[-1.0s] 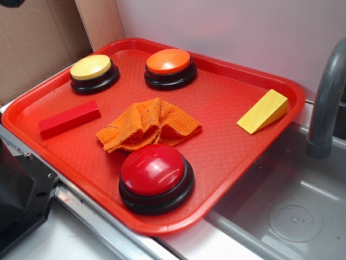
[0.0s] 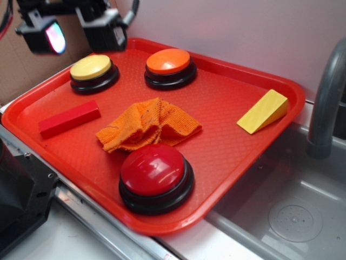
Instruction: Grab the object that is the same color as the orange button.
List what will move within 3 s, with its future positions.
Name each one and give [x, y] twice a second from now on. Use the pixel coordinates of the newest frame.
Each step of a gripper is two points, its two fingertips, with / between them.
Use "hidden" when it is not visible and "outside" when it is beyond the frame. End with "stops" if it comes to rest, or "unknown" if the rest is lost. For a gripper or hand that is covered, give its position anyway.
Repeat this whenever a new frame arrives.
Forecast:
orange cloth: [149, 125] [149, 125] [149, 127] [151, 130] [150, 129] [149, 102] [149, 76]
robot's right gripper: [63, 54]/[111, 50] [100, 108]/[145, 108] [143, 124]/[181, 127] [152, 140]/[183, 140] [147, 135]/[161, 137] [142, 85]/[151, 88] [119, 21]/[126, 25]

